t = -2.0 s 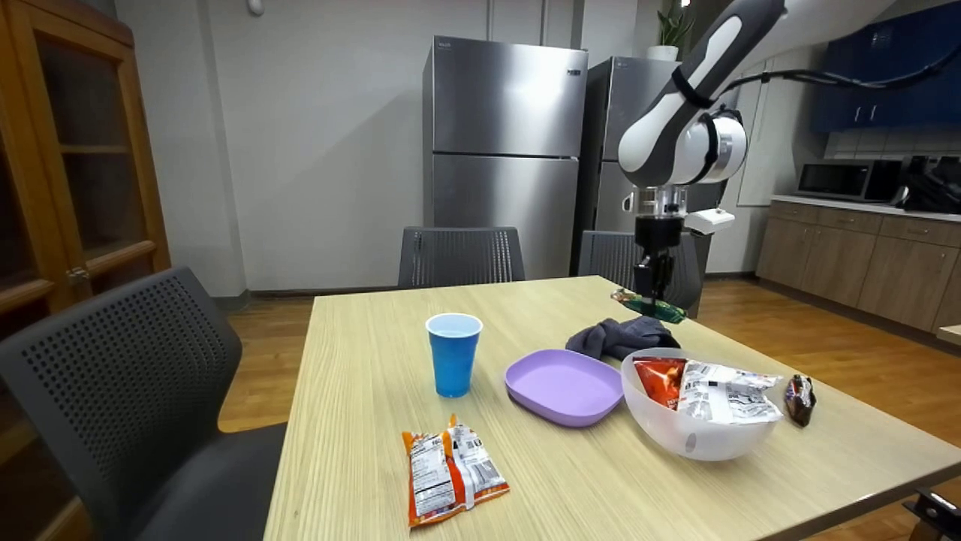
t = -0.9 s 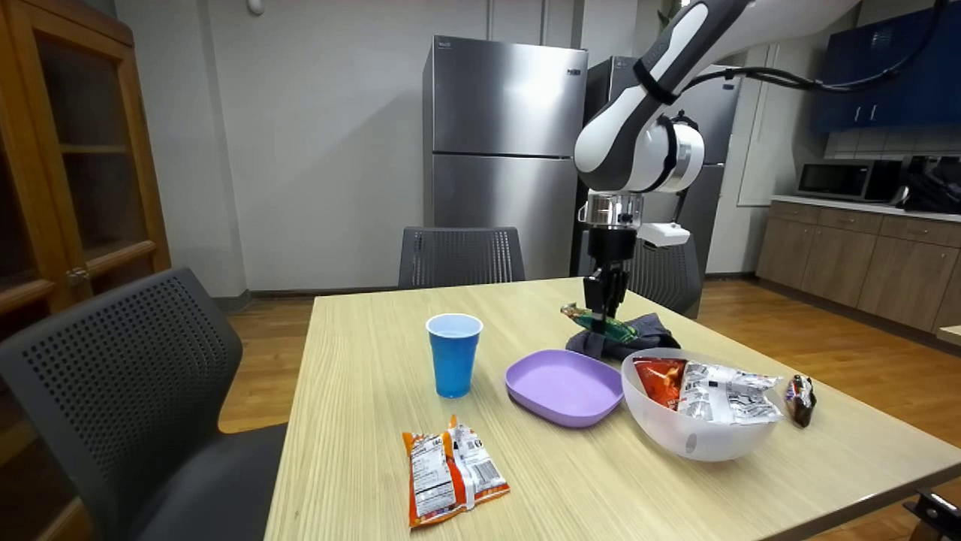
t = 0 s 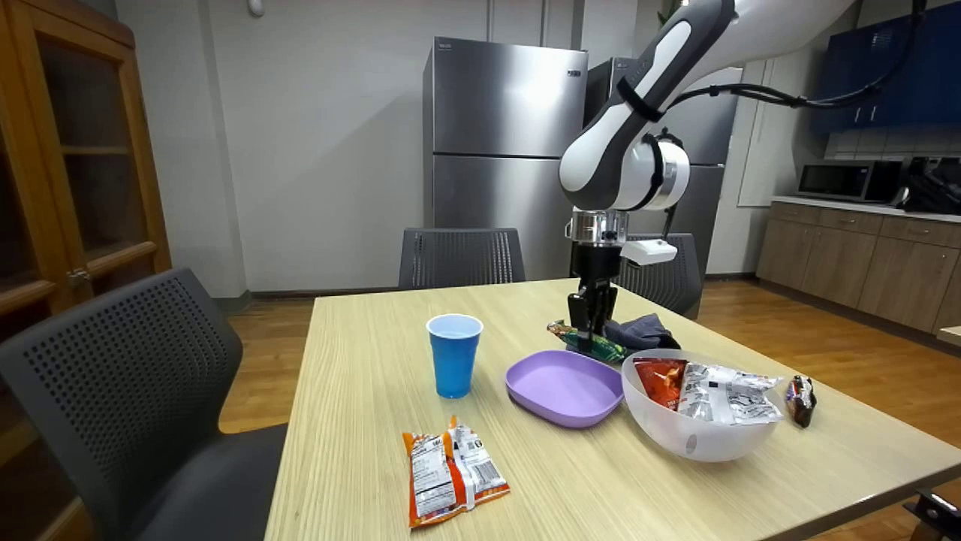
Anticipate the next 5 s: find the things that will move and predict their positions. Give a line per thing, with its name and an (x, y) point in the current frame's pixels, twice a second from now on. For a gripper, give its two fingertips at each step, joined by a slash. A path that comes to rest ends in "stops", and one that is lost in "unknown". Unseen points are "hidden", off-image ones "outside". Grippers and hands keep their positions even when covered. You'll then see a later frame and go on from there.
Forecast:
green granola bar: (587, 344) (584, 353) (582, 365) (580, 376) stops
gripper: (594, 346)/(586, 352) (592, 357)/(584, 363) (594, 354)/(581, 362) (612, 333)/(590, 345) (655, 311)/(634, 325) (662, 310)/(642, 323) (663, 310)/(642, 324) (685, 311)/(659, 322) (736, 327)/(703, 334) (784, 340)/(743, 345) (818, 353)/(770, 356)

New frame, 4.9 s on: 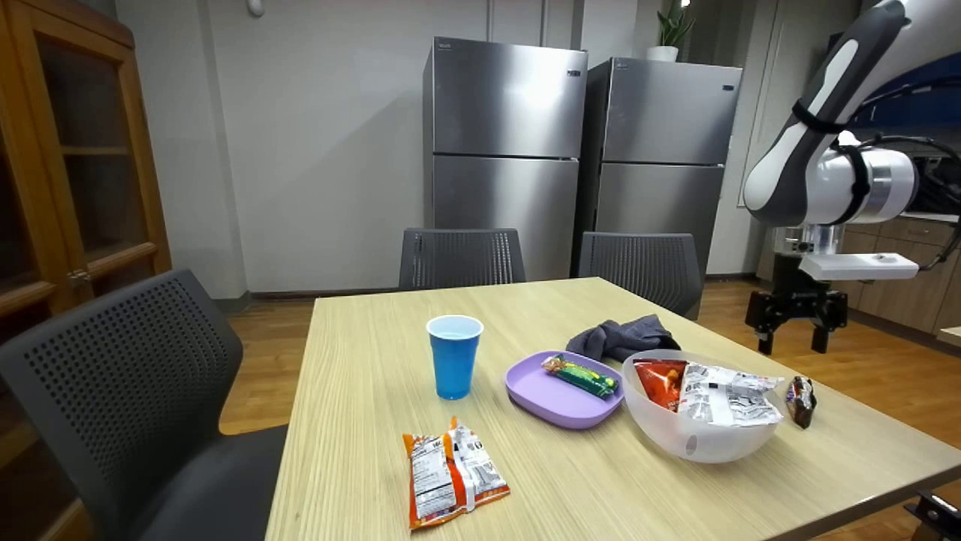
brown Snickers bar: (800, 400) (800, 400) (800, 400) (800, 400) (800, 400) (800, 400) (800, 400) (798, 394) (796, 387) (793, 379) (761, 354)
gripper: (815, 350)/(768, 354) (820, 377)/(767, 377) (819, 379)/(765, 379) (837, 385)/(781, 384) (860, 393)/(800, 389) (850, 397)/(789, 389) (842, 407)/(781, 398) (823, 414)/(791, 410) (812, 413)/(796, 411) (799, 389)/(786, 389) (768, 356)/(757, 357)

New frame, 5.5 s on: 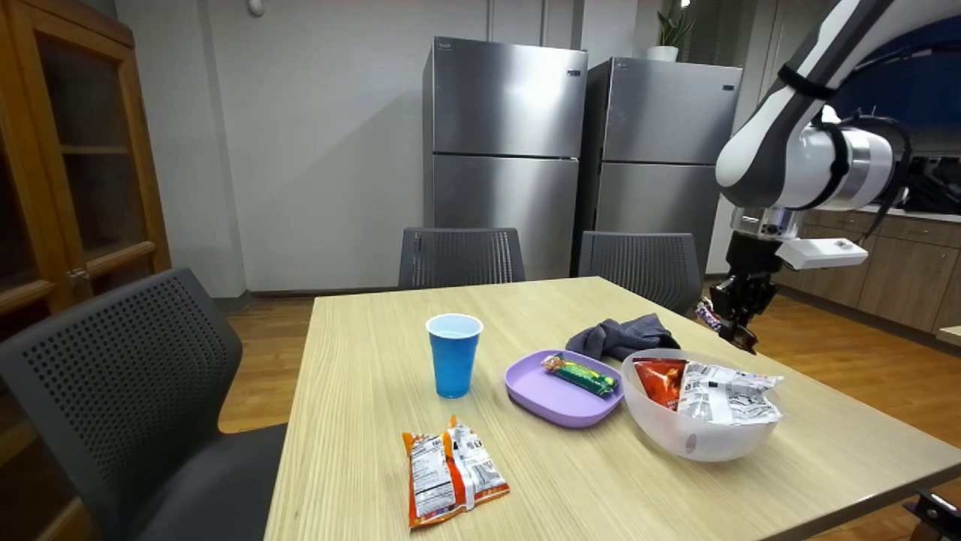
brown Snickers bar: (725, 326) (695, 317) (673, 314) (659, 316) (661, 325) (663, 326) (675, 325) (683, 325) stops
gripper: (735, 337)/(727, 339) (705, 327)/(700, 330) (676, 325)/(673, 329) (669, 328)/(667, 332) (671, 335)/(670, 340) (671, 337)/(671, 341) (681, 335)/(680, 340) (696, 336)/(694, 340) stops

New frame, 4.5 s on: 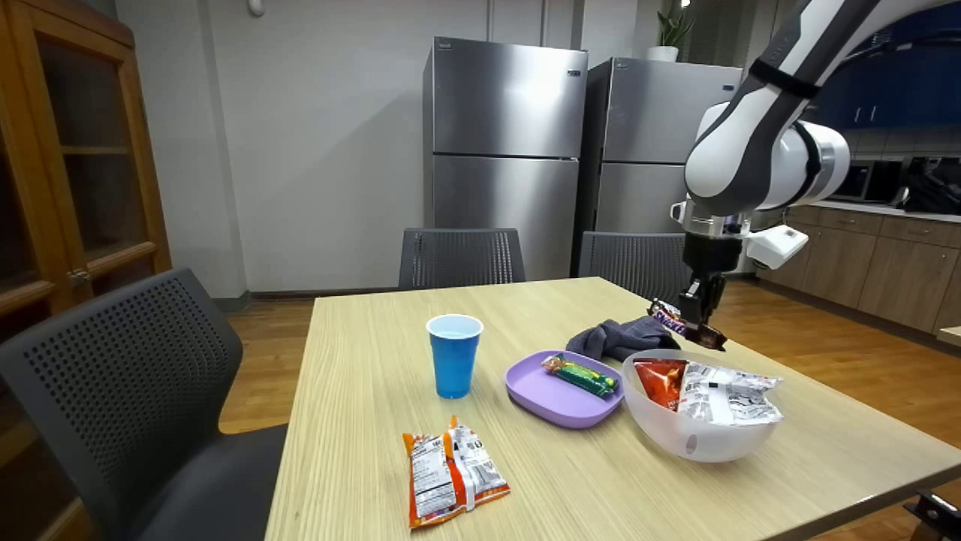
brown Snickers bar: (686, 326) (689, 329) (694, 331) (730, 331) (747, 326) (756, 321) (754, 319) (757, 326) (768, 372) (772, 397) (772, 397)
gripper: (697, 336)/(693, 340) (699, 339)/(695, 343) (703, 341)/(699, 346) (739, 341)/(733, 345) (769, 336)/(762, 340) (768, 332)/(761, 335) (766, 330)/(759, 333) (770, 332)/(763, 336) (784, 335)/(767, 342) (796, 325)/(762, 337) (798, 327)/(763, 339)

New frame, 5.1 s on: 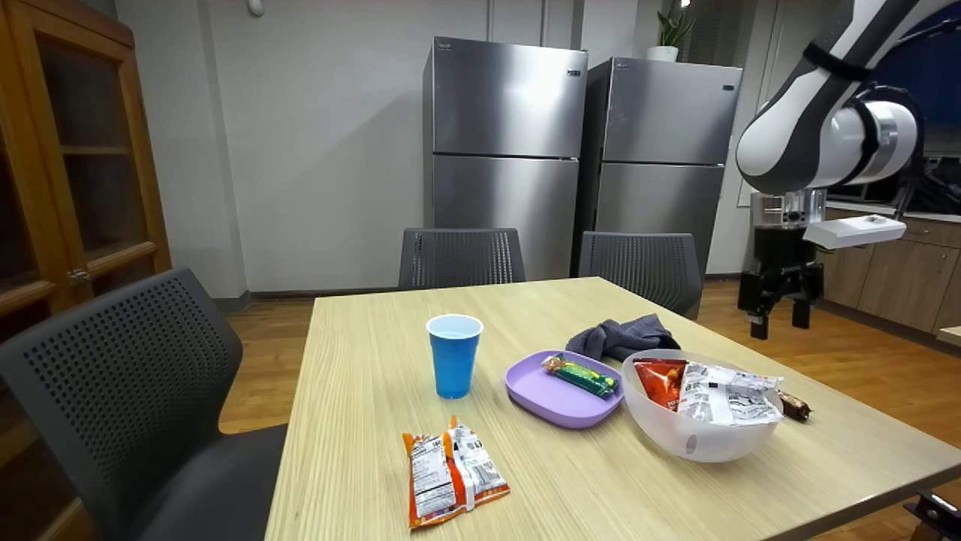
brown Snickers bar: (772, 397) (772, 397) (772, 397) (772, 397) (772, 397) (772, 397) (772, 397) (772, 397) (772, 397) (775, 395) (775, 377)
gripper: (798, 327)/(763, 339) (822, 327)/(786, 338) (798, 355)/(762, 366) (783, 365)/(748, 376) (783, 365)/(748, 375) (783, 365)/(748, 376) (789, 373)/(755, 384) (787, 377)/(758, 390) (784, 384)/(761, 395) (779, 392)/(772, 396) (780, 381)/(777, 383)

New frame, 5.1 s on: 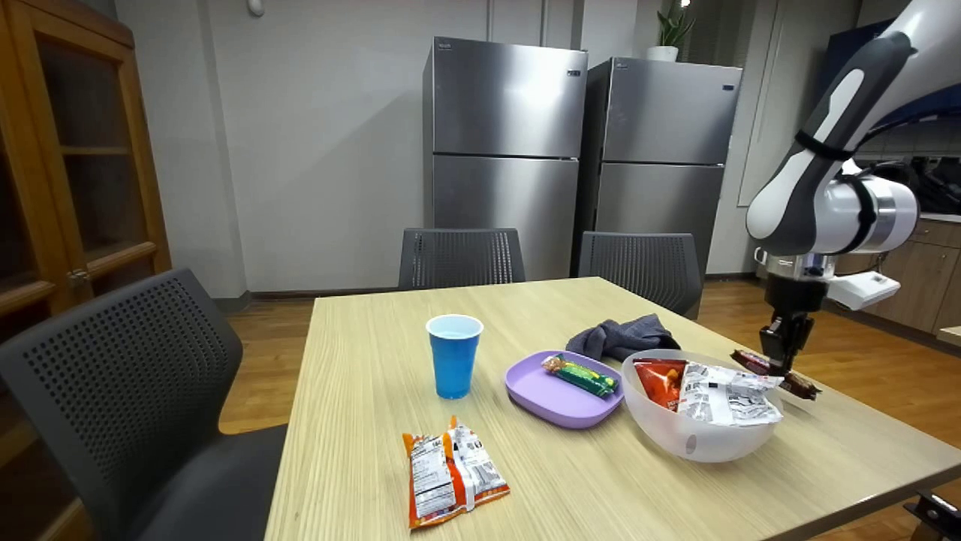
brown Snickers bar: (775, 374) (769, 325) (736, 294) (705, 286) (679, 286) (651, 287) (615, 304) (611, 364) stops
gripper: (781, 375)/(777, 378) (777, 326)/(774, 329) (744, 293)/(742, 296) (711, 284)/(710, 288) (688, 286)/(687, 290) (659, 286)/(657, 289) (619, 297)/(617, 300) (591, 317)/(588, 320) (588, 319)/(585, 322) (612, 306)/(608, 318) (625, 300)/(636, 322)

